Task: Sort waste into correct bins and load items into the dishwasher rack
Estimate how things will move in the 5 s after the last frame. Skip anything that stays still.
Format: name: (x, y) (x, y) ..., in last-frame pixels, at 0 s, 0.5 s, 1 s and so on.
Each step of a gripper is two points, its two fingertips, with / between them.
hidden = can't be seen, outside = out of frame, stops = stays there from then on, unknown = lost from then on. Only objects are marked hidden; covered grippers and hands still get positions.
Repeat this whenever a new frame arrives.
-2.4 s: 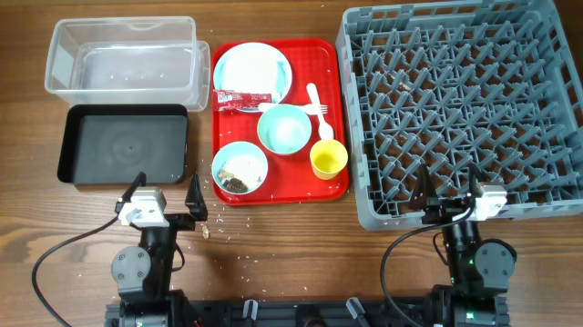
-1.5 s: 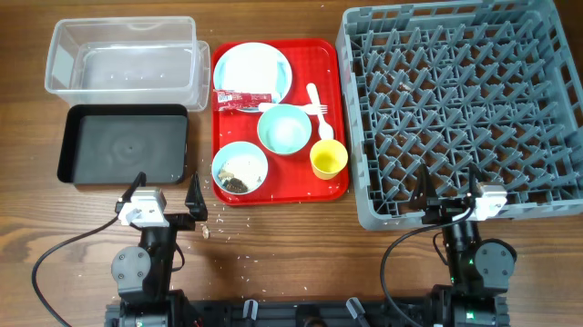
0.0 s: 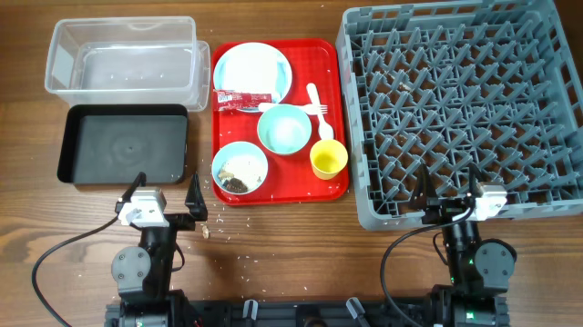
white paper napkin: (251, 73) (251, 73) (251, 73) (251, 73) (251, 73) (251, 73) (251, 73) (243, 75) (195, 76) (166, 76) hidden
red wrapper: (243, 100) (243, 100) (243, 100) (243, 100) (243, 100) (243, 100) (243, 100) (243, 103) (242, 112) (241, 118) (241, 118)
robot's left gripper: (145, 173)/(193, 174) (145, 173)/(193, 174) (145, 173)/(193, 174) (145, 173)/(193, 174) (138, 164)/(190, 167) (135, 82)/(187, 83) (240, 62)/(279, 71) (244, 67)/(269, 73) outside (138, 58)/(180, 52) (221, 98)/(253, 102)
robot's right gripper: (424, 166)/(470, 165) (424, 166)/(470, 165) (424, 166)/(470, 165) (424, 166)/(470, 165) (429, 160)/(479, 154) (425, 75)/(476, 66) (415, 69)/(460, 66) (413, 73)/(458, 71) stops

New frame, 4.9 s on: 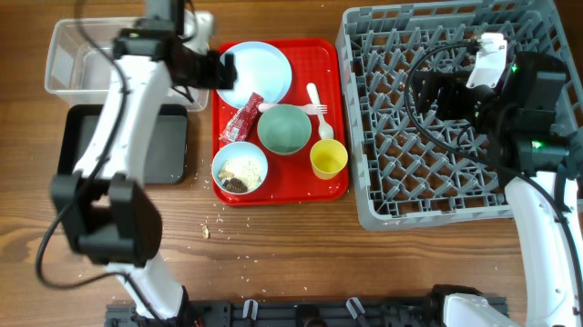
red wrapper: (241, 118) (240, 120) (204, 86) (177, 63) (172, 66) stops
light blue bowl: (240, 168) (240, 168) (240, 168) (240, 168) (240, 168) (242, 167) (205, 151) (146, 124) (124, 110) (139, 104) (191, 114)
rice and food scraps: (240, 174) (240, 174) (240, 174) (240, 174) (240, 174) (242, 173) (205, 157) (144, 144) (128, 149) stops
robot's left gripper: (199, 76)/(238, 79) (230, 113)/(255, 118) (250, 111)/(250, 111) (133, 53)/(161, 45) (232, 121)/(261, 121) (266, 179)/(277, 181) (246, 144)/(246, 144) (137, 117)/(137, 117) (101, 99)/(101, 99) (106, 96)/(106, 96) (146, 94)/(146, 94)

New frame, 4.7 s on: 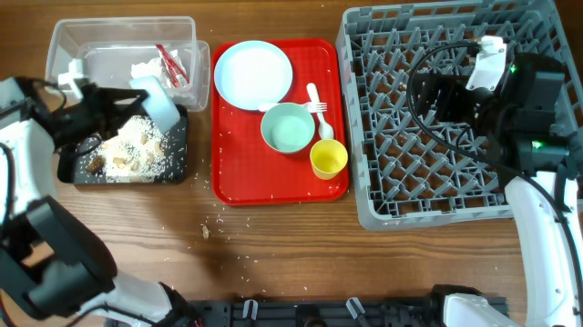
light blue bowl: (156, 103) (214, 121) (243, 151) (255, 172) stops
yellow cup: (328, 159) (328, 159) (328, 159) (328, 159) (326, 161) (302, 98) (302, 81) (330, 70) (384, 80) (397, 151) (380, 161)
robot's left gripper: (147, 94)/(147, 94) (185, 102)/(185, 102) (272, 157)/(273, 157) (286, 126)/(312, 131) (309, 148)/(321, 153) (290, 90)/(290, 90) (292, 81)/(292, 81) (277, 75)/(282, 76) (225, 71)/(242, 71) stops
robot's right gripper: (411, 78)/(454, 78) (411, 78)/(454, 78) (411, 78)/(454, 79) (411, 81)/(453, 82) (410, 81)/(453, 83) (380, 76)/(411, 65) (304, 102)/(305, 78) (347, 67)/(353, 59) (381, 70)/(410, 75) (384, 155)/(412, 159) (366, 128)/(401, 132)

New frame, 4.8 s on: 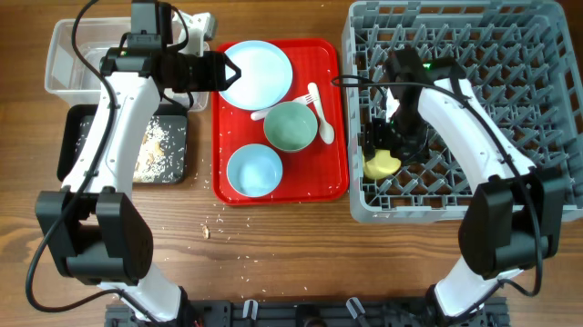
light blue bowl: (254, 171) (254, 171) (254, 171) (254, 171) (254, 171) (254, 171) (254, 171) (254, 171) (254, 171) (272, 167) (375, 52)
mint green bowl: (291, 126) (291, 126) (291, 126) (293, 125) hidden hidden (399, 24) (379, 46) (375, 51) (374, 51) hidden
robot's left gripper: (224, 73)/(240, 73) (207, 73)/(224, 71) (174, 74)/(192, 69) (165, 77)/(202, 66) (158, 78)/(196, 67) stops
robot's right gripper: (368, 159)/(402, 163) (309, 76)/(336, 74) (311, 118)/(319, 116) (317, 119)/(317, 119) outside (416, 11)/(417, 11) (406, 20)/(407, 20) (347, 49)/(372, 21) (270, 131)/(291, 108) (283, 152)/(284, 151) (418, 56)/(419, 56)

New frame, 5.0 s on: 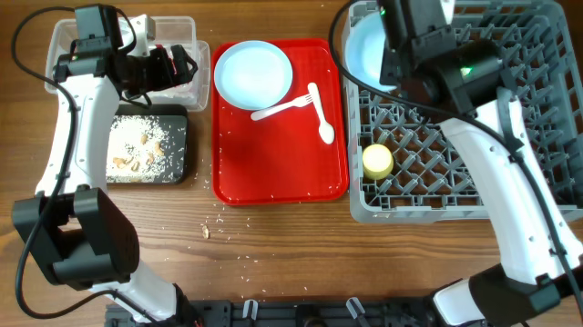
light blue bowl: (375, 52) (423, 82) (418, 84) (425, 85) (418, 86) hidden hidden hidden hidden hidden (379, 115)
light blue plate: (253, 75) (253, 75) (253, 75) (253, 75) (253, 75) (253, 75) (253, 75) (253, 75) (315, 53) (393, 24) (450, 11)
white plastic fork: (282, 107) (282, 107) (282, 107) (282, 107) (282, 107) (282, 107) (282, 107) (282, 107) (293, 123) (306, 142) (317, 158)
robot's right gripper: (418, 56)/(419, 56) (435, 86)/(436, 86) (431, 77)/(431, 77) (427, 85)/(428, 84) (421, 78)/(422, 78) (386, 110)/(404, 92) (304, 93)/(345, 68) (274, 68)/(298, 67) (284, 88)/(294, 87) (301, 75)/(301, 75) outside

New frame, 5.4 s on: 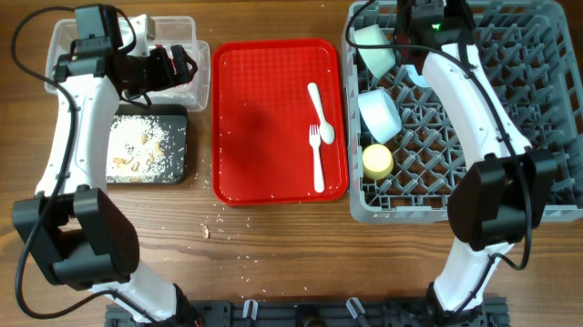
white plastic fork: (317, 158) (317, 158) (317, 158) (322, 157) (337, 122) (390, 138) hidden hidden hidden hidden (411, 150)
robot's right gripper: (459, 17)/(468, 12) (339, 64)/(372, 47) (307, 149)/(329, 141) (319, 153)/(322, 152) (316, 112)/(319, 111) (425, 108)/(444, 113) (305, 86)/(328, 78) (316, 121)/(336, 113) (319, 138)/(329, 134) (325, 125)/(336, 121) (431, 125)/(444, 129)

